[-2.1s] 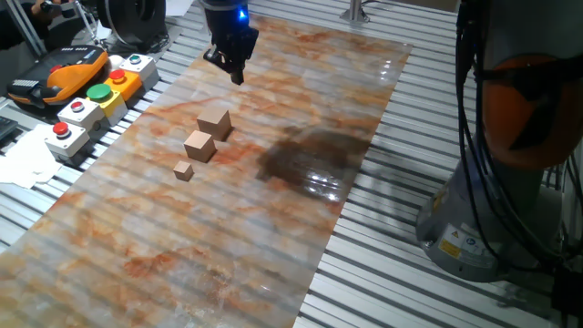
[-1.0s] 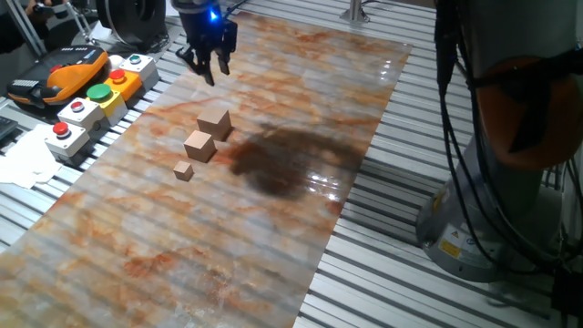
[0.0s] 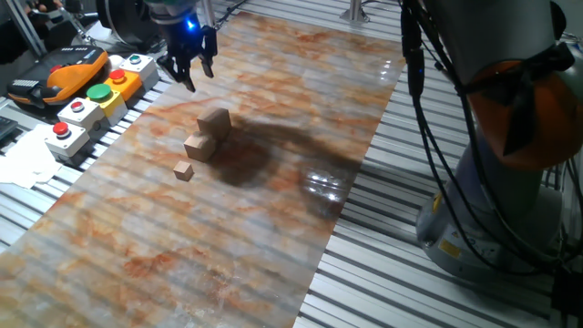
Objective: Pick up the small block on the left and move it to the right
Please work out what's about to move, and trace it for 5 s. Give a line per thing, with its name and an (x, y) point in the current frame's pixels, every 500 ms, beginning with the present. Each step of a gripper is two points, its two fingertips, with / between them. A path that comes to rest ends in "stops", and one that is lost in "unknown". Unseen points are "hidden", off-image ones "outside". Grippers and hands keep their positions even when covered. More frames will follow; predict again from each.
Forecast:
black robot gripper: (193, 91)/(211, 77) (194, 97)/(212, 82) (197, 102)/(214, 88) (198, 103)/(215, 89) (197, 103)/(216, 89) (194, 108)/(214, 91) (190, 112)/(212, 94) (192, 117)/(215, 97) (194, 121)/(218, 100) (197, 125)/(220, 104) (200, 125)/(217, 108)

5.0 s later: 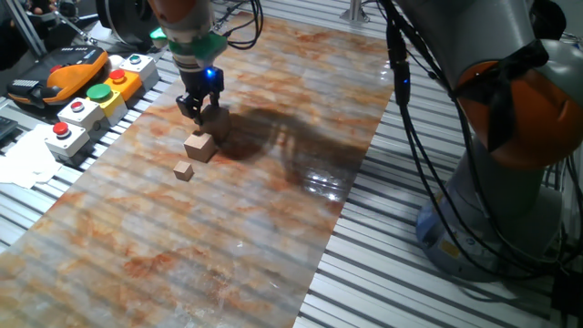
large wooden cube: (214, 123) (212, 118) (209, 116) (205, 114) (202, 112) (201, 112) (199, 112) (186, 116) (171, 134) (156, 153) (141, 177)
black robot gripper: (200, 125)/(217, 108) (199, 120)/(214, 103) (194, 117)/(212, 101) (188, 114)/(209, 98) (183, 111)/(207, 95) (183, 110)/(208, 95) (180, 110)/(205, 96) (167, 112)/(195, 99) (151, 129)/(181, 118) (134, 148)/(167, 138) (119, 173)/(153, 162)

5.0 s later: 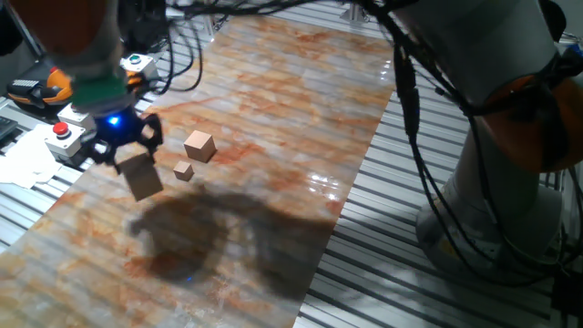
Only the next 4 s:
large wooden cube: (141, 177) (137, 191) (137, 195) (138, 198) (140, 200) stops
black robot gripper: (119, 173)/(153, 162) (115, 189)/(148, 176) (116, 192)/(149, 180) (117, 196)/(150, 184) (116, 198)/(150, 185) (114, 198)/(150, 186) (118, 183)/(146, 173) (124, 158)/(138, 153) (128, 143)/(134, 140)

